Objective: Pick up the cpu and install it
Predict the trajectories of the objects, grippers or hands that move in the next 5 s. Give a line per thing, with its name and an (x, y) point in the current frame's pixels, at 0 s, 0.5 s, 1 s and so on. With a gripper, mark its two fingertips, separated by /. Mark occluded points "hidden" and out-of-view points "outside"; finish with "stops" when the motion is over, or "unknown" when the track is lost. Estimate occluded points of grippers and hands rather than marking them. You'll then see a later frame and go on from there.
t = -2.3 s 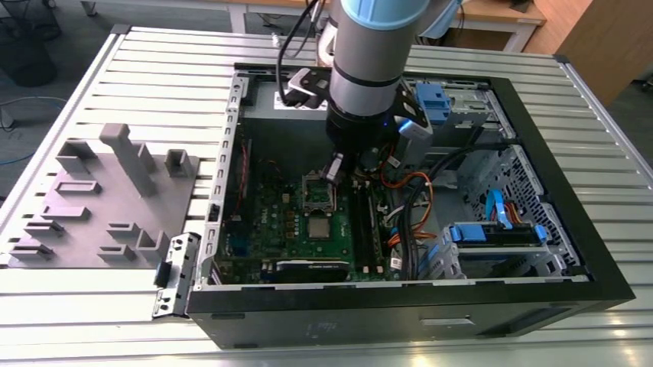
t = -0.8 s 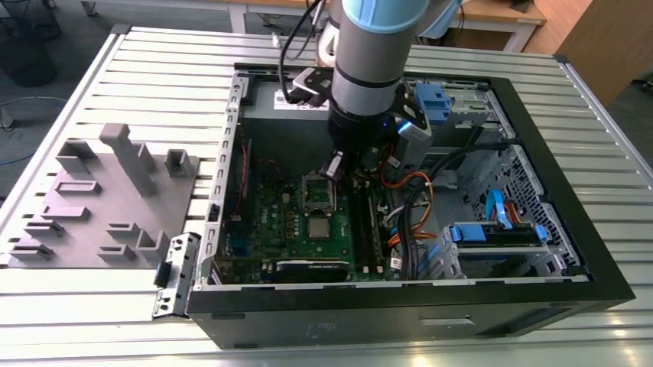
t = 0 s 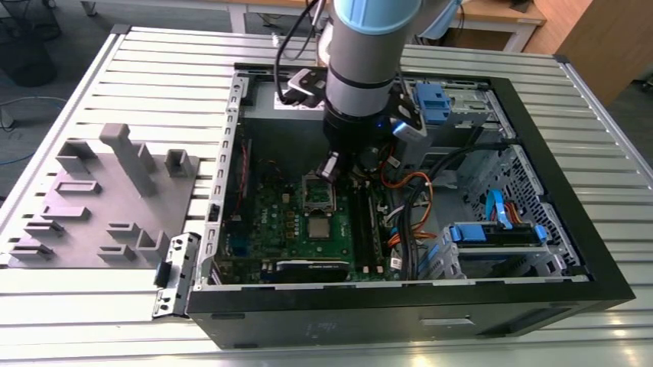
metal CPU socket load plate: (318, 193) (318, 193) (318, 193) (318, 193) (317, 193) (317, 193) (317, 196) (317, 198) (317, 202) (317, 206) (318, 216)
gripper: (342, 187)/(342, 188) (341, 188)/(341, 188) (341, 187)/(341, 187) (342, 185)/(342, 185) (342, 184)/(342, 184) (343, 184)/(343, 185) (343, 186)/(343, 187) (344, 190)/(343, 190) (344, 193)/(344, 194) (345, 198)/(344, 198) (345, 202)/(345, 202)

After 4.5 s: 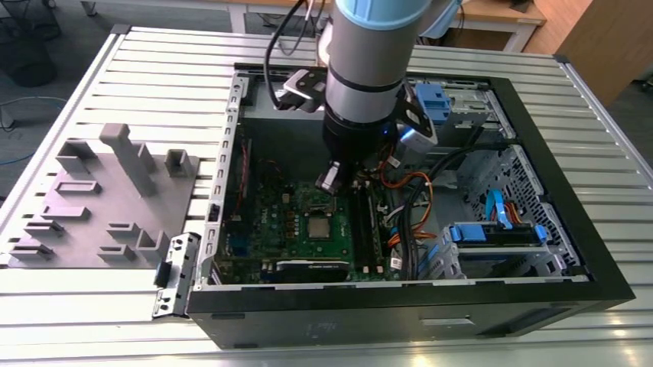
metal CPU socket load plate: (317, 206) (318, 216) (318, 224) stops

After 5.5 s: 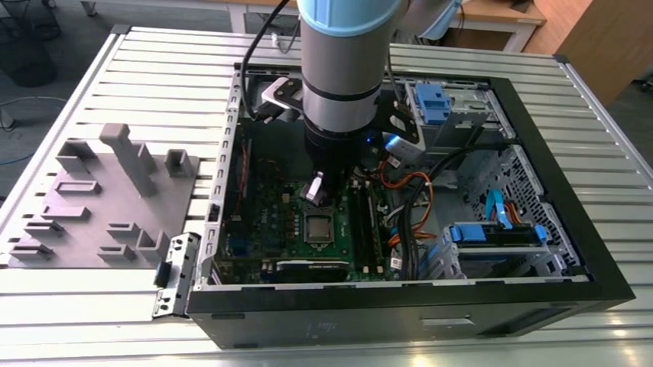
gripper: (336, 207)/(336, 207) (336, 206)/(336, 206) (337, 204)/(336, 204) (337, 199)/(337, 199) (337, 194)/(337, 194) (336, 184)/(336, 184) (336, 179)/(336, 180) (336, 176)/(336, 177) (336, 173)/(335, 173) (336, 172)/(336, 172) (342, 172)/(341, 172)

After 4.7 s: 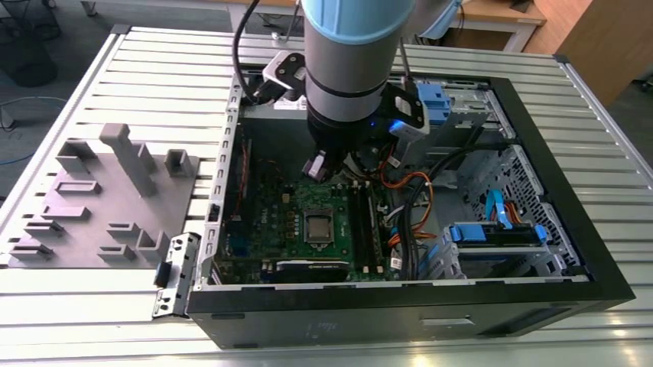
gripper: (338, 172)/(338, 172) (344, 172)/(344, 173) (349, 175)/(349, 175) (348, 177)/(348, 177) (348, 178)/(348, 178) (348, 179)/(348, 179) (347, 181)/(347, 181) (346, 183)/(346, 184) (345, 187)/(345, 188) (345, 194)/(345, 194) (343, 199)/(343, 199)

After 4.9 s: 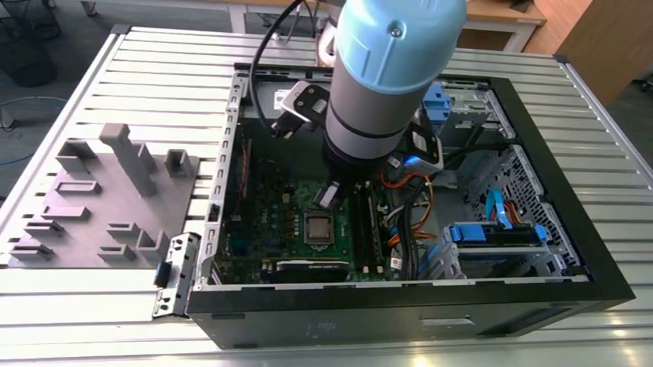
thin metal socket lever: (335, 209) (335, 211) (335, 213) (335, 214) (335, 215) (335, 215) (335, 217) (335, 218) stops
gripper: (344, 198)/(344, 199) (342, 201)/(342, 201) (342, 201)/(342, 201) (342, 202)/(342, 202) (341, 205)/(341, 205) (341, 206)/(341, 207) (341, 210)/(341, 210) (341, 214)/(341, 214) (341, 220)/(340, 220) stops

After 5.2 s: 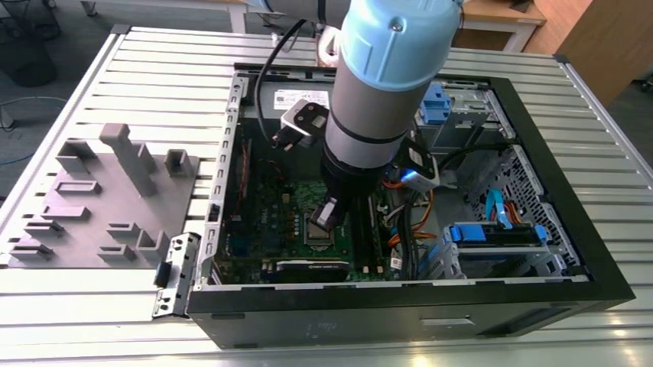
gripper: (341, 223)/(340, 224) (341, 224)/(340, 224) (341, 228)/(340, 228) (341, 232)/(340, 233) (341, 236)/(341, 237) (341, 236)/(341, 237) (341, 234)/(340, 234) (340, 232)/(340, 232) stops

